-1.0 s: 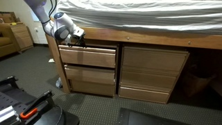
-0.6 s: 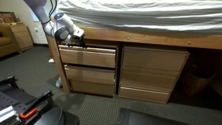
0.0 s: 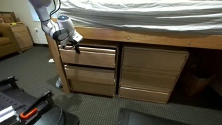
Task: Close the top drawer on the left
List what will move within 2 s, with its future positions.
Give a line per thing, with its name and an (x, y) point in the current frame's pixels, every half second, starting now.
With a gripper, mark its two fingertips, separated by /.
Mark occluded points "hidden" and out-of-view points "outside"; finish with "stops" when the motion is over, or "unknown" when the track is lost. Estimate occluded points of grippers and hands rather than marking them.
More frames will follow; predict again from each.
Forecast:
gripper: (80, 53)/(79, 46) (79, 54)/(78, 48) (79, 55)/(78, 48) (76, 57)/(74, 50) (76, 57)/(75, 50)

